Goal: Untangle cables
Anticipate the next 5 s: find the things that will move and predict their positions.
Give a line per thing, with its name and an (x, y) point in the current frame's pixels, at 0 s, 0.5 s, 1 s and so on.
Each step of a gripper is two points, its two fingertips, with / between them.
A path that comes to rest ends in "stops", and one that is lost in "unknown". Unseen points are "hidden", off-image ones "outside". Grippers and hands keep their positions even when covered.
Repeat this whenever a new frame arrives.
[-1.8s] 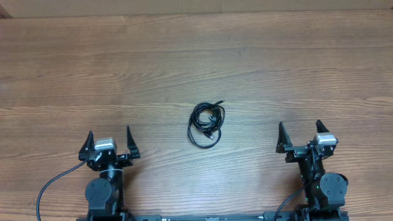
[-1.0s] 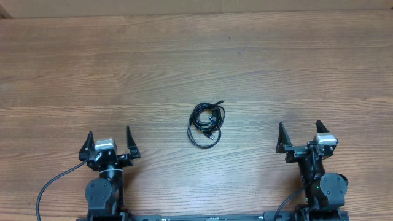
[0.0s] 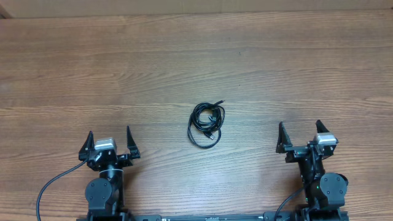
robot's left gripper: (94, 132)/(127, 127) (94, 132)/(127, 127) (94, 132)/(127, 127) (94, 132)/(127, 127) (93, 132)/(127, 127) (114, 126)/(147, 130) (114, 118)/(152, 133) (109, 99)/(147, 111) (145, 104)/(172, 104) (163, 107)/(191, 107) (177, 125)/(199, 118)
robot's right gripper: (282, 124)/(316, 121) (282, 124)/(316, 121) (282, 124)/(316, 121) (282, 124)/(316, 121) (282, 124)/(315, 121) (272, 127)/(303, 119) (267, 140)/(295, 117) (289, 122)/(325, 114) (247, 108)/(266, 112) (239, 115)/(265, 124) (235, 110)/(260, 119)

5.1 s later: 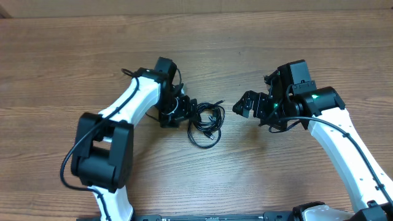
black USB cable: (206, 123) (206, 123) (208, 125) (200, 106) (203, 96) (198, 97) (227, 101) (218, 98) (202, 102) (199, 103) (191, 105)
long black cable: (208, 119) (208, 119) (209, 120) (203, 103) (206, 92) (201, 94) (232, 98) (227, 103) (218, 113) (198, 133) (186, 145)
black cable with silver plugs: (208, 120) (208, 120) (210, 122) (204, 104) (208, 94) (204, 96) (233, 100) (231, 103) (237, 123) (237, 129) (236, 133)
robot's left gripper: (181, 127)/(201, 120) (189, 121)/(202, 117) (197, 119)/(197, 119) (203, 98)/(203, 98) (215, 80)/(215, 80) (201, 82)/(201, 82) (230, 83)/(231, 83) (212, 81)/(212, 81) (180, 86)/(180, 86) (195, 79)/(195, 78) (175, 79)/(175, 78)
robot's right gripper: (235, 110)/(260, 119) (235, 109)/(260, 118) (235, 109)/(260, 118) (235, 111)/(260, 120) (226, 106)/(247, 114) (218, 103)/(234, 111) (218, 102)/(233, 110) (234, 103)/(259, 114) (232, 98)/(250, 108) (226, 93)/(244, 102) (226, 97)/(247, 107)

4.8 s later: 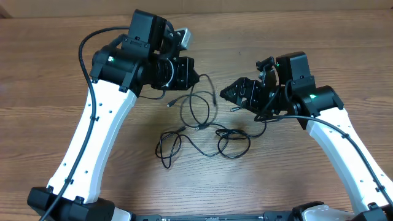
black USB cable: (196, 104) (184, 106) (171, 109) (171, 109) (171, 109) (149, 96) (117, 75) (97, 66) (98, 73) (88, 81) (77, 85)
robot's left gripper: (196, 78)/(196, 78) (140, 69)/(140, 68) (148, 81)/(158, 78) (172, 108)/(190, 107) (183, 112)/(191, 112) (177, 100)/(177, 100) (111, 37)/(111, 37) (77, 41)/(77, 41) (86, 40)/(86, 39) (92, 67)/(110, 60) (97, 102)/(119, 93)
robot's right gripper: (223, 95)/(242, 104) (230, 99)/(251, 108) stops

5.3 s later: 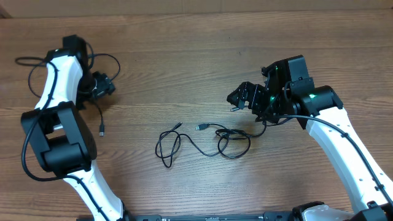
robot's left gripper: (87, 108)/(108, 95) (91, 116)/(104, 105) (97, 110)/(99, 108) (111, 96)/(111, 95) (100, 69)/(103, 66) (72, 98)/(86, 80) (68, 105)/(78, 86) (73, 104)/(81, 88) (75, 102)/(81, 94) (77, 98)/(77, 98) (77, 59)/(78, 59)

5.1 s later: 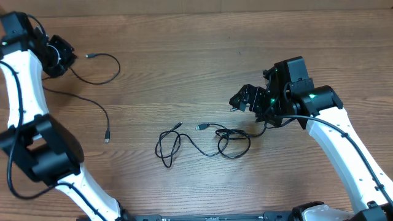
black USB cable: (80, 85) (79, 85) (79, 85) (79, 85) (80, 78) (84, 64) (90, 71) stops
robot's left gripper: (76, 60)/(78, 57) (89, 105)/(105, 89) (101, 118)/(110, 109) (105, 114)/(107, 112) (103, 102)/(103, 102) (87, 43)/(87, 43) (89, 63)/(104, 47) (79, 74)/(95, 54) (84, 88)/(93, 71) (81, 82)/(86, 72) (79, 73)/(79, 73)

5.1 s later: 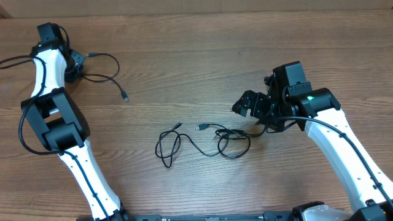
black USB cable: (87, 72) (69, 58) (64, 66) (64, 66) (64, 66) (64, 62) (64, 59) (63, 59) (63, 59) (63, 56) (63, 55)
robot's left gripper: (77, 72)/(77, 72) (34, 47)/(34, 47) (46, 76)/(52, 49) (58, 104)/(70, 89) (61, 95)/(69, 87) (69, 84)/(69, 84) (54, 25)/(54, 25) (83, 64)/(95, 47) (81, 88)/(93, 75) (84, 76)/(89, 69) (87, 59)/(87, 59)

